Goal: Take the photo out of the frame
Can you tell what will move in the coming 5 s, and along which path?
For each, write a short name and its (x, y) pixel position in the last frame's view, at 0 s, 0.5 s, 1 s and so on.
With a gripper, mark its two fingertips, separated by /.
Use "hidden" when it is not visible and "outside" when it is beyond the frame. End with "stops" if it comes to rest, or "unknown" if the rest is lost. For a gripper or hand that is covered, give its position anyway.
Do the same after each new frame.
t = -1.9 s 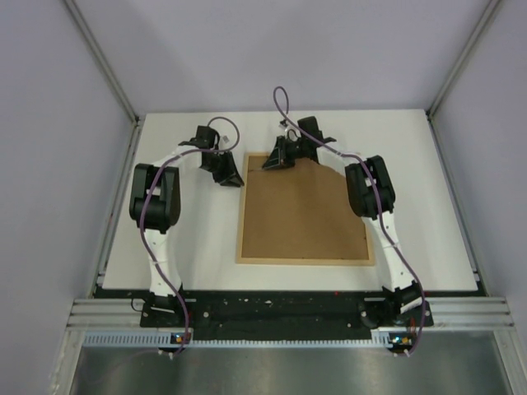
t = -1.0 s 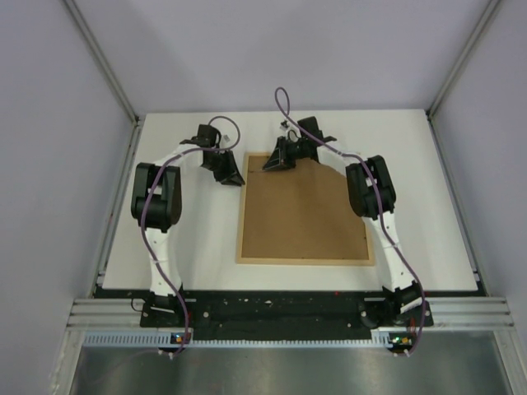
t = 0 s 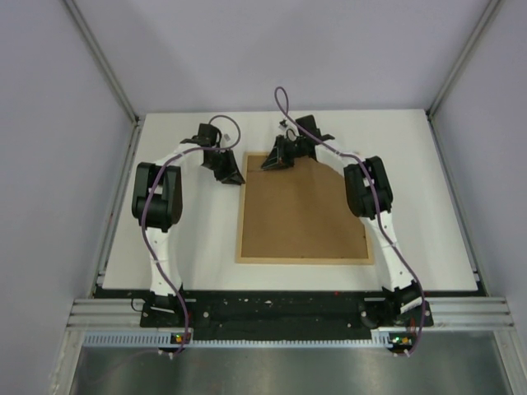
clear-handled screwdriver: (263, 170) (261, 169) (259, 168) (258, 168) (253, 166) (251, 165) (250, 165) (249, 165) (247, 165) (264, 161) (275, 166)
robot's left gripper: (242, 184)/(245, 182) (242, 182)/(243, 182) (241, 182)/(242, 181) (240, 182)/(241, 181) (239, 181)/(240, 180) (238, 180)/(239, 180) (238, 180)/(239, 180) (238, 180)/(239, 180) (238, 180)/(239, 180) (236, 175)/(244, 173) (239, 165)/(251, 164)
robot's right gripper: (261, 170)/(262, 171) (260, 169)/(261, 170) (258, 169)/(259, 170) (257, 169)/(258, 170) (251, 167)/(253, 167) (248, 166)/(250, 166) (246, 166)/(248, 166) (244, 166)/(246, 166) (243, 167)/(245, 167) (264, 162)/(265, 162) (292, 172)/(294, 172)

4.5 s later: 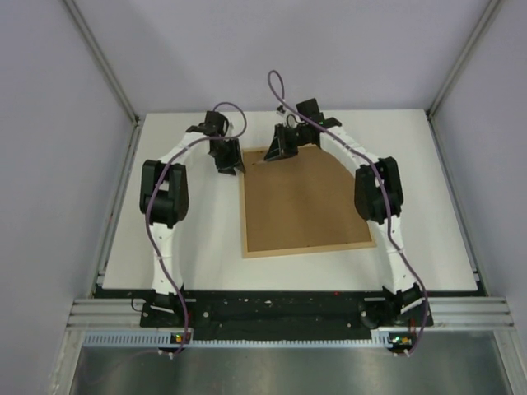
clear-handled screwdriver: (265, 160) (276, 167) (286, 173) (295, 178) stops
robot's right gripper: (265, 160)/(267, 161) (292, 174)/(294, 175) stops

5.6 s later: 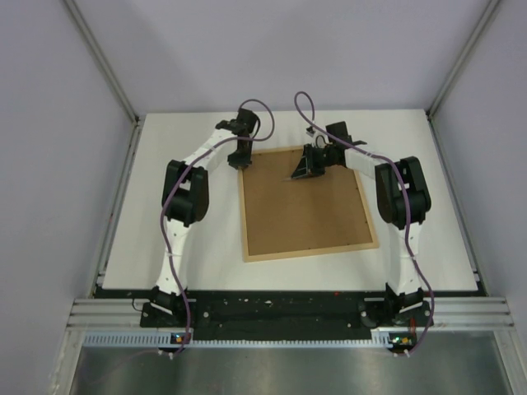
wooden picture frame: (304, 200) (303, 200) (302, 200) (302, 200) (302, 200) (300, 200) (296, 200) (292, 199) (293, 197) (298, 191) (304, 190)
clear-handled screwdriver: (295, 178) (295, 178) (296, 179) (305, 185) (311, 181) (318, 179) (326, 181) (333, 182) (335, 170) (332, 147) (323, 140)
robot's left gripper: (238, 169)/(241, 169) (236, 169)/(238, 168) (229, 161)/(235, 158) (230, 143)/(247, 147) (239, 145)/(251, 150) (245, 150)/(253, 154) (243, 152)/(249, 155) (232, 156)/(236, 157) (217, 169)/(221, 170) (218, 184)/(221, 184) (223, 201)/(226, 202)
robot's right gripper: (292, 178)/(293, 178) (291, 178)/(293, 178) (291, 178)/(293, 179) (304, 184)/(306, 184) (312, 178)/(314, 178) (314, 180)/(315, 180) (318, 178)/(320, 178) (331, 179)/(333, 179) (342, 171)/(344, 170) (334, 146)/(336, 145) (323, 140)/(324, 139)

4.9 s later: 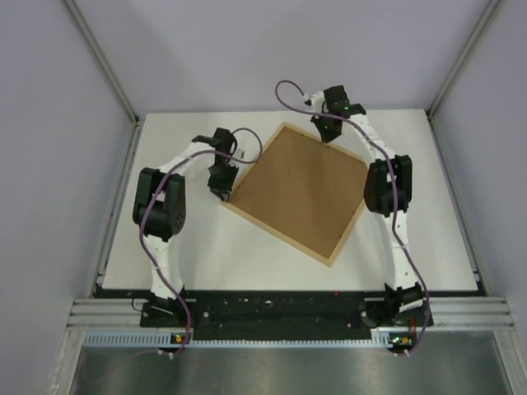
wooden picture frame: (304, 190) (303, 190) (304, 190) (315, 195) (331, 198) stops
clear-handled screwdriver: (324, 142) (322, 130) (321, 153) (311, 174) (293, 202) (286, 211) (282, 214) stops
robot's left gripper: (224, 200)/(227, 201) (222, 193)/(226, 194) (233, 186)/(237, 186) (246, 201)/(250, 201) (264, 204)/(268, 204) (261, 206)/(268, 205) (257, 208)/(267, 207) (260, 208)/(265, 207) stops
robot's right gripper: (323, 140)/(325, 139) (322, 129)/(323, 127) (318, 154)/(320, 154) (312, 171)/(313, 172) (292, 201)/(293, 202) (285, 210)/(286, 210) (281, 213)/(282, 213) stops

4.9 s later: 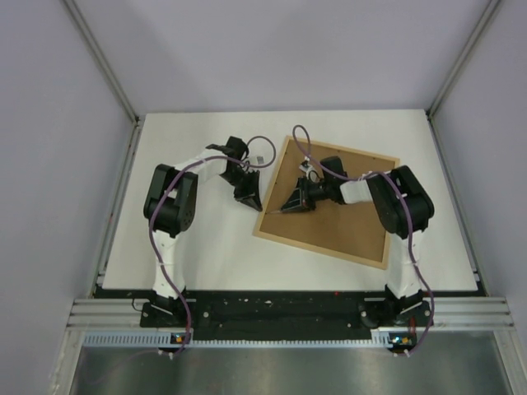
clear-handled screwdriver: (282, 211) (277, 210) (275, 201) (287, 196) (303, 198) stops
robot's left gripper: (262, 210)/(262, 210) (259, 211)/(259, 211) (258, 210)/(258, 210) (260, 209)/(263, 209) (263, 206)/(267, 208) (255, 203)/(265, 208) (256, 205)/(266, 211) (256, 209)/(265, 214) (261, 211)/(261, 211) (259, 209)/(259, 209) (251, 204)/(259, 207)
robot's right gripper: (281, 211)/(282, 211) (275, 209)/(276, 210) (268, 198)/(270, 198) (292, 181)/(294, 181) (300, 199)/(302, 199) stops

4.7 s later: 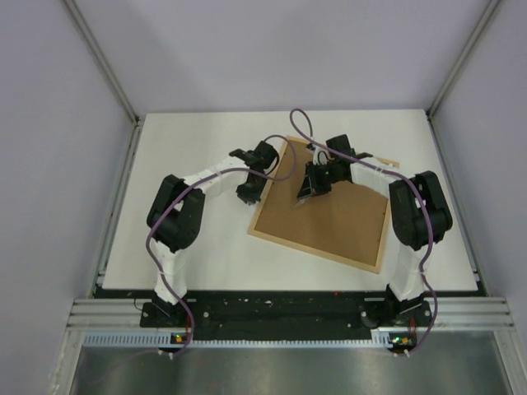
clear-handled screwdriver: (301, 201) (301, 201) (301, 201) (301, 201) (301, 201) (301, 202) (299, 177) (292, 179) (293, 181) stops
robot's left gripper: (248, 203)/(250, 204) (255, 206)/(265, 212) (254, 209)/(263, 213) (257, 210)/(257, 210) (257, 209)/(258, 210) (257, 204)/(257, 204) (258, 187)/(264, 187) (263, 200)/(269, 200) (267, 204)/(272, 203) stops
robot's right gripper: (299, 197)/(301, 197) (299, 197)/(301, 197) (299, 197)/(300, 197) (299, 197)/(300, 197) (299, 197)/(300, 197) (298, 198)/(300, 198) (298, 173)/(299, 173) (291, 175)/(292, 175) (292, 179)/(293, 179) stops

